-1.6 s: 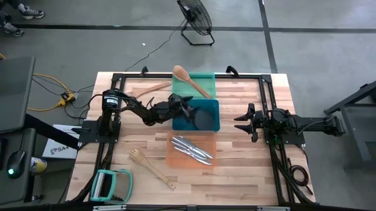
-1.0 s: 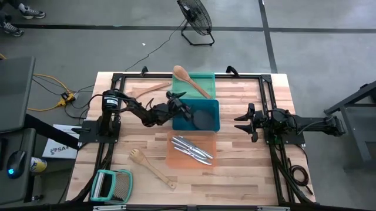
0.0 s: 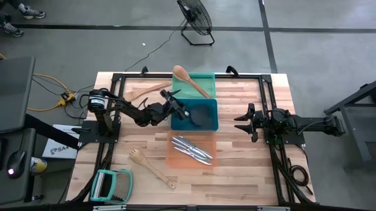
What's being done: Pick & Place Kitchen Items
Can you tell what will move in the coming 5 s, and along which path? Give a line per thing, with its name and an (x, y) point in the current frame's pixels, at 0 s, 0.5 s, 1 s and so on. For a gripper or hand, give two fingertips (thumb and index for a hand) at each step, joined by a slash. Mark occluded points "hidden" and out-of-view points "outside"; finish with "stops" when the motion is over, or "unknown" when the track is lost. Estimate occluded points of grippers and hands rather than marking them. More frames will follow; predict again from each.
teal plastic bin: (194, 115) (198, 115) (202, 115) (205, 115) stops
black spatula: (192, 114) (196, 115) (200, 116) (203, 117) stops
robot's left gripper: (180, 89)/(188, 99) (183, 94)/(189, 105) (188, 99)/(193, 111) (185, 96)/(190, 108) (184, 93)/(190, 106) (169, 96)/(174, 101) (175, 101)/(175, 101) (180, 103)/(180, 103) (176, 106)/(176, 106) (161, 129)/(161, 129) (152, 146)/(152, 146)

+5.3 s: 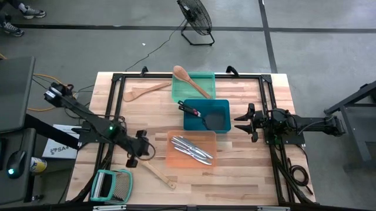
robot's left gripper: (149, 155)/(149, 155) (149, 168)/(148, 170) (151, 167)/(147, 175) (157, 166)/(152, 173) (155, 164)/(150, 171) (154, 165)/(149, 171) (151, 165)/(149, 169) (150, 167)/(148, 169) (150, 171)/(148, 173) (152, 177)/(150, 180) (166, 166)/(164, 169)

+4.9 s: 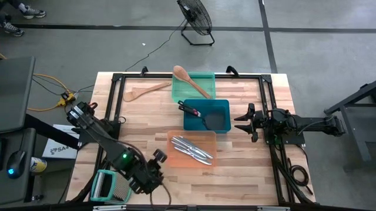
wooden fork: hidden hidden (195, 111) (191, 96) (188, 84) stops
human hand: outside outside outside outside (158, 208)/(149, 206) (167, 205)/(159, 204) (176, 203)/(169, 201) (179, 201)/(172, 200) (179, 201)/(172, 200) (179, 200)/(171, 200) (186, 207)/(179, 207)
robot's left gripper: (160, 173)/(158, 175) (181, 133)/(180, 136) (190, 104)/(189, 107) (190, 86)/(189, 89) (185, 77)/(184, 79) (185, 74)/(184, 76) (190, 79)/(189, 81) (191, 81)/(189, 83) (192, 81)/(190, 84) (192, 80)/(191, 84) (177, 76)/(177, 80)

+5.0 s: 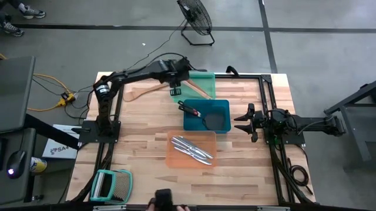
human hand: (186, 207)/(179, 207) (160, 206)/(162, 199) (143, 208)/(139, 204) (143, 207)/(137, 201) (144, 208)/(137, 202) outside outside (158, 208)/(160, 199) (151, 207)/(153, 196) (148, 207)/(149, 194) (151, 206)/(151, 191)
robot's left gripper: (177, 76)/(177, 80) (162, 83)/(165, 88) (148, 88)/(152, 95) (148, 86)/(154, 92) (158, 86)/(165, 88) (161, 89)/(168, 84) (167, 85)/(171, 77) (165, 91)/(166, 83) (155, 93)/(155, 85) (150, 94)/(148, 87) (156, 92)/(155, 86)

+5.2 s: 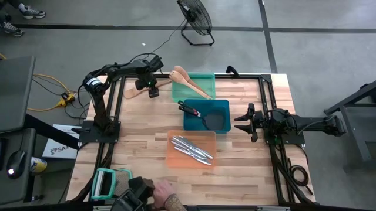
wooden fork: (189, 84) (189, 84) (189, 84) (189, 84) (190, 84) (190, 85) (188, 93) stops
wooden spatula: (146, 88) (146, 88) (146, 89) (146, 89) (147, 83) (147, 75) (147, 73) (157, 64) (172, 68) (188, 73) (192, 72)
human hand: (151, 206)/(152, 189) (150, 201)/(148, 186) (150, 202)/(149, 187) (150, 203)/(149, 187) (148, 204)/(147, 189) (144, 206)/(145, 192) (144, 207)/(145, 194) (150, 206)/(152, 193) outside outside outside
robot's left gripper: (156, 92)/(155, 85) (155, 87)/(153, 80) (156, 92)/(154, 86) (155, 91)/(155, 88) (154, 84)/(154, 81) (156, 74)/(156, 71) (152, 75)/(152, 73) (165, 64)/(165, 61) (178, 69)/(178, 66) (195, 76)/(196, 74) (197, 77)/(198, 74)

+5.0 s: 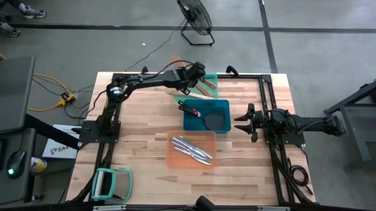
wooden spatula: (192, 72) (191, 75) (191, 78) (193, 81) (195, 81) (201, 77) stops
robot's left gripper: (197, 77)/(198, 74) (199, 82)/(201, 80) (196, 82)/(197, 80) (200, 88)/(202, 86) (200, 89)/(202, 86) (209, 74)/(213, 72) (216, 74)/(220, 75) (208, 90)/(211, 92) (207, 102)/(209, 106) stops

